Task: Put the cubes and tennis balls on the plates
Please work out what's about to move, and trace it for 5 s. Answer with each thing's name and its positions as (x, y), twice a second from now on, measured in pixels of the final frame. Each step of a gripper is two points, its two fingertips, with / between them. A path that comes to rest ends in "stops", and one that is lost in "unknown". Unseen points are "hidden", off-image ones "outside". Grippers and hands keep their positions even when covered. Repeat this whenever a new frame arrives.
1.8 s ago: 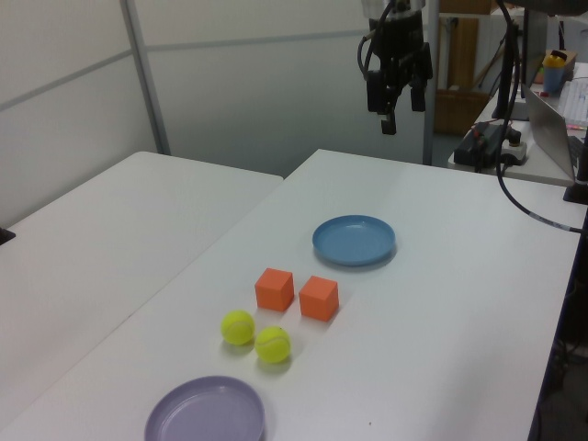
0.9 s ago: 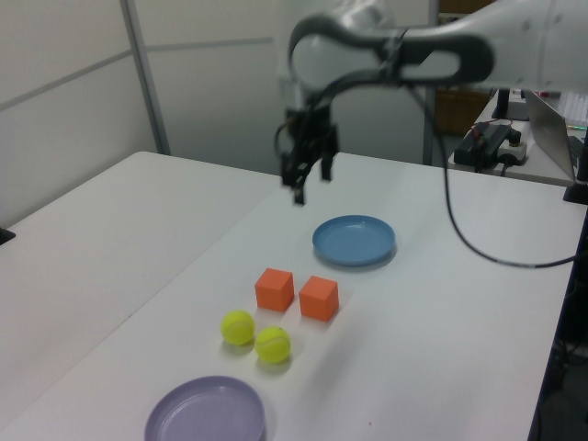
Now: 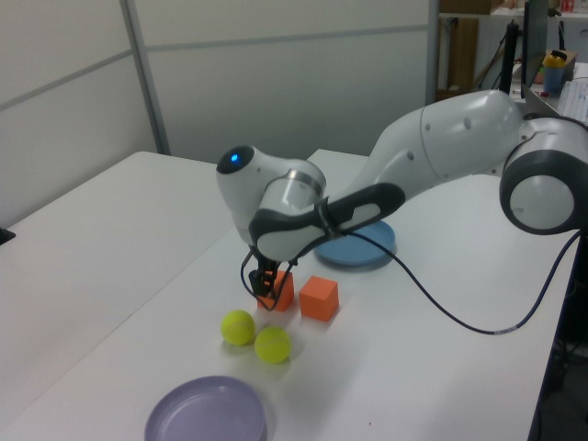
orange cube: (275, 289) (274, 289) (312, 239) (341, 225) (350, 233) stops
orange cube: (319, 299) (319, 299) (319, 299) (319, 299) (319, 299) (319, 299) (319, 299) (328, 281) (350, 248) stops
gripper: (297, 262)/(278, 293) (287, 274)/(274, 297) (311, 216)/(296, 235) (352, 205)/(329, 228) (365, 192)/(340, 218) (351, 248)/(332, 279) (339, 273)/(322, 305) (334, 274)/(322, 297) (370, 236)/(356, 255) (364, 222)/(343, 249) (342, 215)/(320, 242)

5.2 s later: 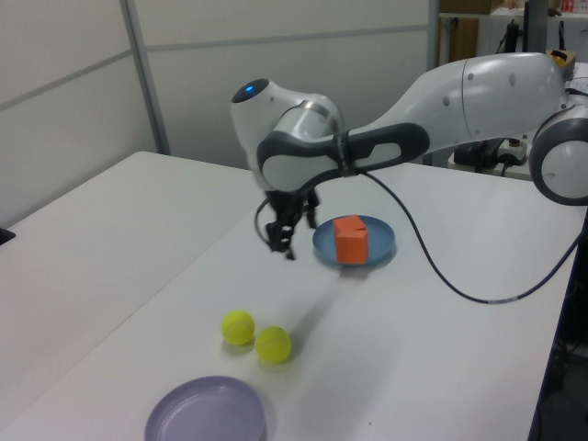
yellow tennis ball: (238, 328) (238, 328) (238, 328) (236, 326) (215, 336) (213, 393) (211, 431) (214, 439) stops
yellow tennis ball: (273, 345) (273, 345) (273, 345) (273, 345) (273, 345) (273, 345) (273, 345) (273, 345) (272, 346) (244, 334) (222, 370)
gripper: (318, 227)/(297, 255) (255, 274)/(237, 307) (248, 294)/(234, 330) (245, 307)/(235, 334) (219, 310)/(209, 338) (216, 336)/(202, 372) (221, 328)/(203, 371) (273, 308)/(257, 349) (285, 326)/(274, 360) (259, 318)/(248, 347) (234, 350)/(224, 383)

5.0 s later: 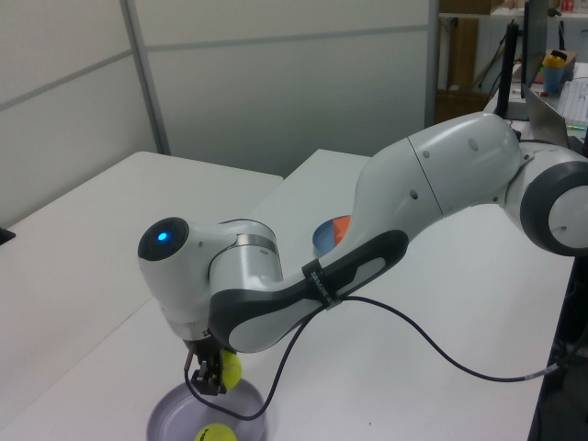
yellow tennis ball: (222, 370) (219, 386) stops
gripper: (234, 350)/(224, 383) (229, 332)/(212, 376) (280, 236)/(261, 273) (325, 174)/(295, 199) (360, 148)/(331, 171) (372, 141)/(341, 162) (374, 145)/(342, 163) (379, 135)/(346, 153) (386, 133)/(353, 150) (389, 130)/(358, 148) (387, 129)/(361, 148)

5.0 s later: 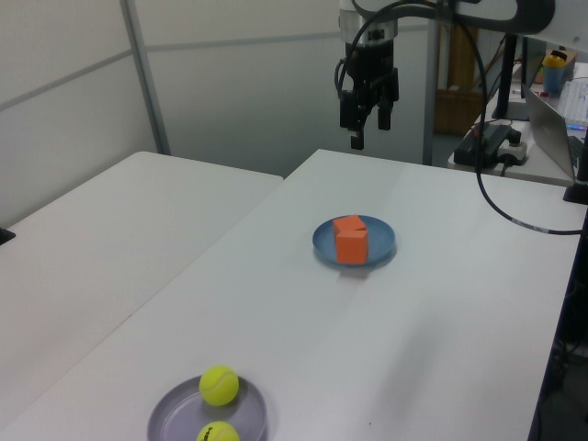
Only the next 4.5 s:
gripper: (387, 129)/(361, 148) (393, 123)/(365, 141) (396, 121)/(367, 138) (403, 121)/(372, 138) (402, 121)/(372, 138) (402, 123)/(372, 139) (404, 119)/(373, 135) (401, 113)/(370, 129) (400, 114)/(369, 130) unknown

